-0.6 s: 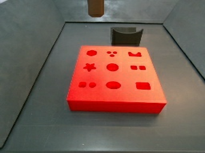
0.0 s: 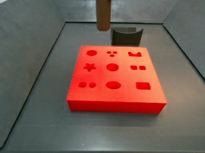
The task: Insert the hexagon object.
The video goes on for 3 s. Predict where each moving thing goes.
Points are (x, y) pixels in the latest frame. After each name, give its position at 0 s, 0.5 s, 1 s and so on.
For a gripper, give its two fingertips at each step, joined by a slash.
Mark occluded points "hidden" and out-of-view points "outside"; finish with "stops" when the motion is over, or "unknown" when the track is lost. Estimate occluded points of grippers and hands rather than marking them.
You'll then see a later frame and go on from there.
brown hexagonal peg: (103, 10) (104, 19) (96, 30) (91, 35) (88, 39) (85, 42) (84, 44)
red block with shaped holes: (115, 77) (115, 77) (115, 77) (115, 77) (113, 77) (110, 76) (108, 75)
robot gripper: outside (96, 13)/(111, 16) (89, 24)/(101, 28) (84, 30)/(96, 34) (81, 34)/(93, 39) (79, 39)/(90, 43) (78, 42)/(89, 46)

